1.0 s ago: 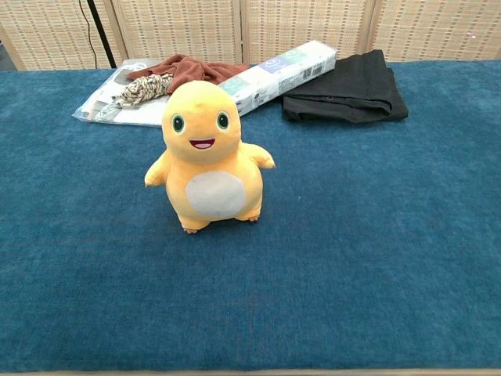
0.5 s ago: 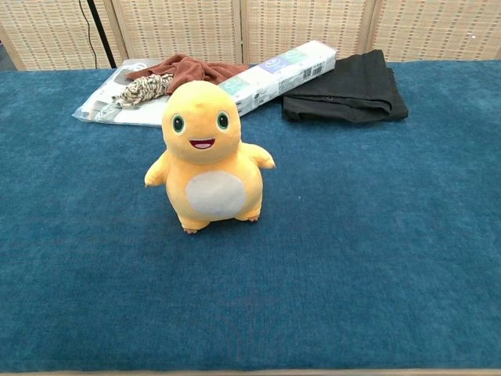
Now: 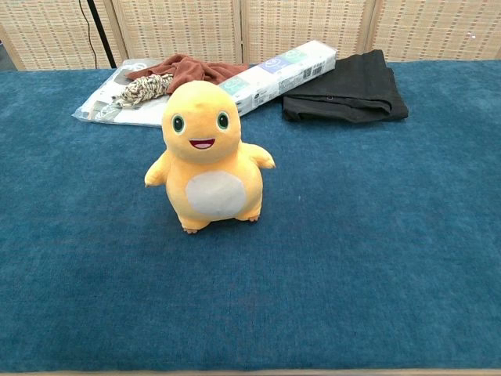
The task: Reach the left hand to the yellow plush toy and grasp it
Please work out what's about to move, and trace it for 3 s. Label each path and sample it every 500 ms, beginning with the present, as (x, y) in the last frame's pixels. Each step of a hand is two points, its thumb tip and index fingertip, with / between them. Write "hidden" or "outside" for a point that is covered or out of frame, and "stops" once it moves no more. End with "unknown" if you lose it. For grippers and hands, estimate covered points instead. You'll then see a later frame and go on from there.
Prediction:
left robot hand: outside (52, 192)/(75, 147) (123, 190)/(133, 163) (153, 191)/(157, 165) (164, 189)/(167, 162) (160, 182)/(161, 162) (156, 178)/(156, 160)

